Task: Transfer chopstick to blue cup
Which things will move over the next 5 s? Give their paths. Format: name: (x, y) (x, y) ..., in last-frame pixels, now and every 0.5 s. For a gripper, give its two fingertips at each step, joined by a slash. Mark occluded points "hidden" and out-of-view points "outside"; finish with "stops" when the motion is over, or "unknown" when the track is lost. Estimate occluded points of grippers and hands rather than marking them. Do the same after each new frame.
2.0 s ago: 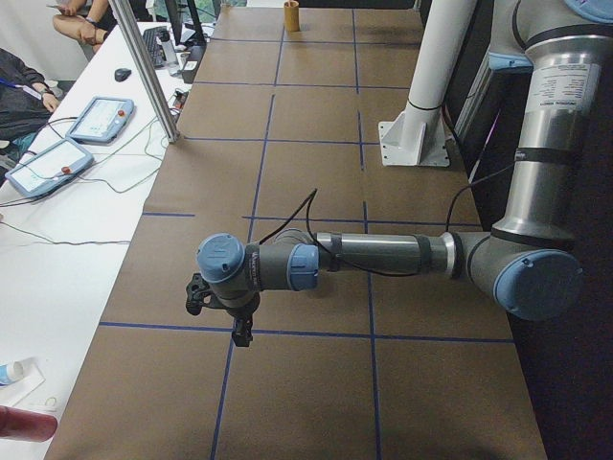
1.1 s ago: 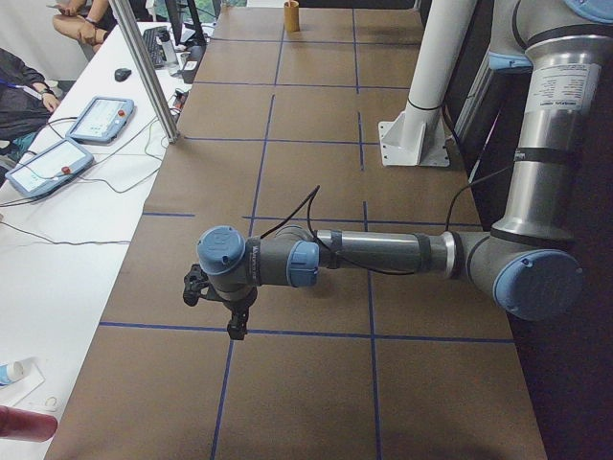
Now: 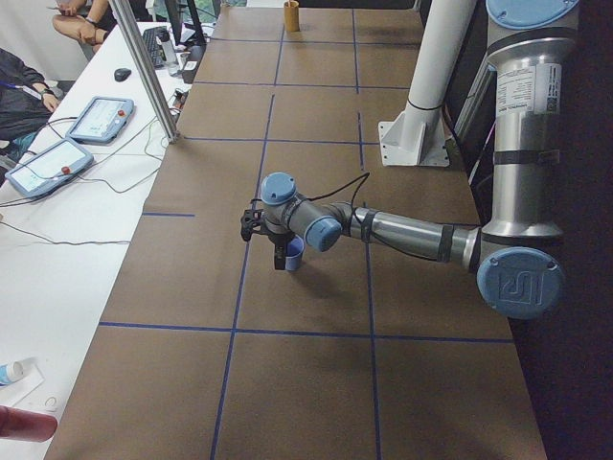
blue cup: (292, 254) (292, 254) (290, 231) (287, 193) (283, 155) (286, 143) (290, 138) (295, 132) (296, 130) (296, 130) hidden
robot's left gripper: (281, 267)/(284, 241) (290, 277)/(292, 252) (291, 265)/(292, 258) (291, 235)/(291, 233) (281, 165)/(281, 164) (289, 133)/(289, 133) (297, 130)/(297, 129) (298, 132)/(298, 131) (298, 136)/(297, 126) (294, 136)/(292, 118) (287, 158)/(288, 138)

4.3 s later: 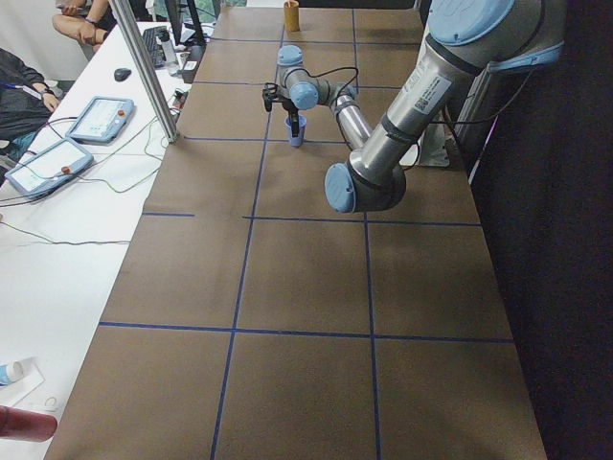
robot's left gripper: (296, 137)/(293, 120) (290, 145)/(288, 125) (278, 181)/(284, 160) stops

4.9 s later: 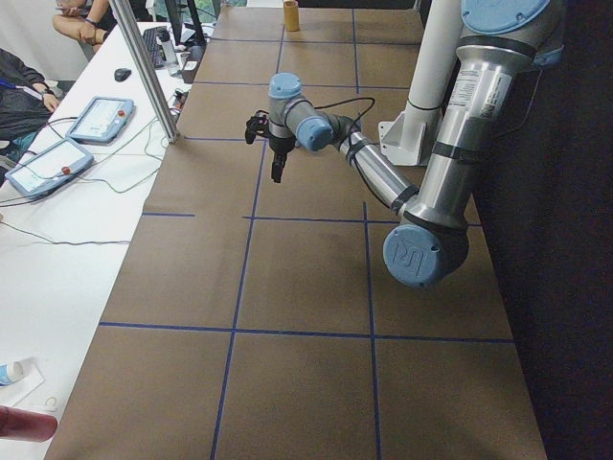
pink chopstick: hidden hidden hidden hidden hidden hidden (296, 76) (287, 88) (283, 98) (283, 106) (284, 114)
robot's left gripper: (278, 182)/(283, 162) (278, 182)/(283, 162) (278, 183)/(284, 162) (278, 184)/(283, 164) (272, 194)/(278, 173) (257, 213)/(267, 191) (255, 233)/(268, 210) (255, 240)/(268, 217) stops
robot's right gripper: outside outside outside outside outside (280, 29)/(281, 28) (285, 58)/(286, 57) (276, 68)/(277, 67) (271, 79)/(272, 78) (275, 87)/(276, 86) (271, 88)/(278, 80)

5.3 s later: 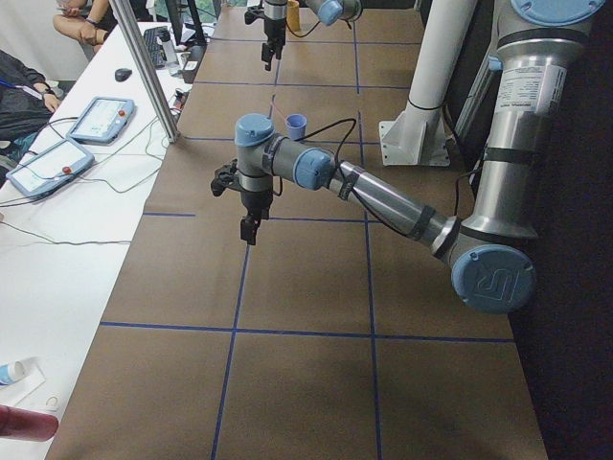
robot's left gripper: (251, 245)/(264, 221) (240, 286)/(254, 257) (253, 321)/(266, 289) (256, 324)/(269, 292) (258, 326)/(270, 293) (264, 331)/(275, 298) (269, 341)/(279, 307) (274, 347)/(284, 313) stops
robot's right gripper: (269, 70)/(279, 59) (285, 25)/(288, 15) (296, 2)/outside outside outside (304, 1)/outside stops

